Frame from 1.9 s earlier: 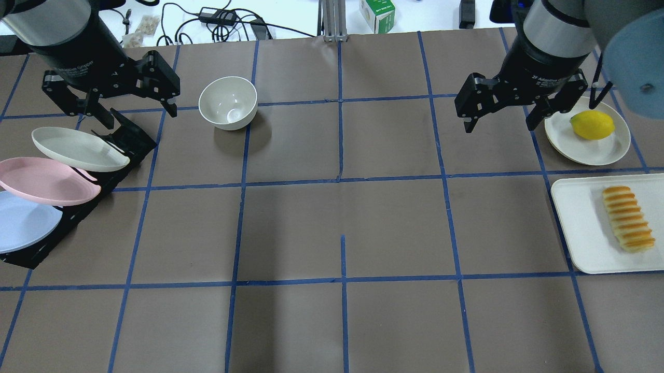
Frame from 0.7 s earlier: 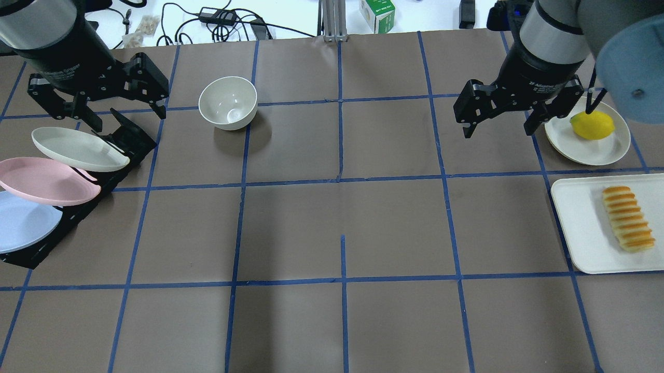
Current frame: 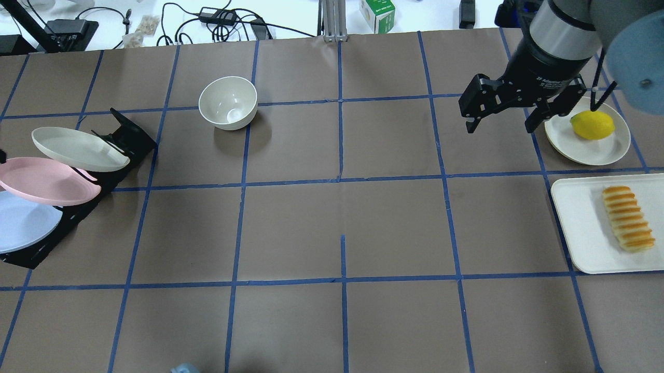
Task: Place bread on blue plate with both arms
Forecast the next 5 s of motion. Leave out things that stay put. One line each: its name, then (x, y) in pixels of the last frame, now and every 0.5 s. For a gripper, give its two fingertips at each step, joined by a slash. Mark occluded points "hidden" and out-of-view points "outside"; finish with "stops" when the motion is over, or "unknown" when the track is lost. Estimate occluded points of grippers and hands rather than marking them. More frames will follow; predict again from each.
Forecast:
blue plate: (15, 222) (15, 222) (15, 222) (15, 222) (15, 222) (15, 222) (6, 226) (4, 231) (1, 234) (0, 236) (7, 233)
robot's right gripper: (471, 129)/(526, 129) (520, 124)/(573, 129) (577, 129)/(629, 137) (617, 132)/outside (617, 166)/(663, 172) (606, 196)/(649, 202) (607, 206)/(650, 210) (604, 210)/(647, 214) (602, 212)/(641, 216) (614, 215)/(624, 217) (619, 205)/(628, 207)

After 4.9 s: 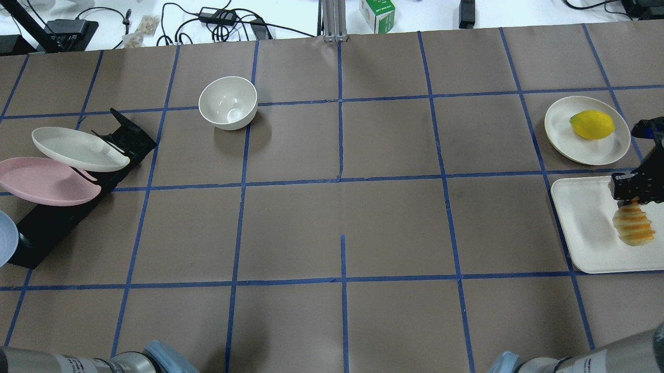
blue plate: (0, 238) (26, 217) (133, 173) (234, 155) (295, 168) (329, 185) (338, 192) stops
ridged bread loaf: (632, 218) (627, 203) (604, 179) (571, 160) (540, 154) (519, 156) (485, 156) (443, 164) (399, 173) (358, 187) (338, 203)
robot's left gripper: outside outside (84, 174)/(84, 174) (205, 157)/(205, 157) (261, 184)/(261, 184) (290, 199)/(290, 199) (302, 206)/(302, 206) (295, 208)/(307, 200) (239, 179)/(272, 162) (163, 136)/(210, 123) (151, 111)/(204, 103)
robot's right gripper: (619, 208)/(628, 209) (616, 193)/(623, 194) (594, 167)/(602, 167) (557, 146)/(565, 147) (524, 143)/(533, 144) (508, 145)/(516, 146) (477, 146)/(485, 147) (440, 146)/(448, 147) (401, 155)/(408, 156) (353, 173)/(360, 174) (334, 196)/(340, 197)

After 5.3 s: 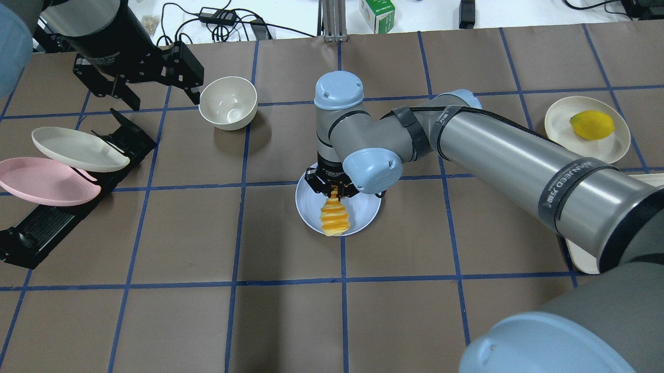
robot's right gripper: (332, 201)/(338, 202) (321, 197)/(343, 201) (319, 175)/(357, 182) (359, 144)/(402, 149) (423, 126)/(472, 132) (441, 129)/(493, 136) (448, 128)/(501, 135) stops

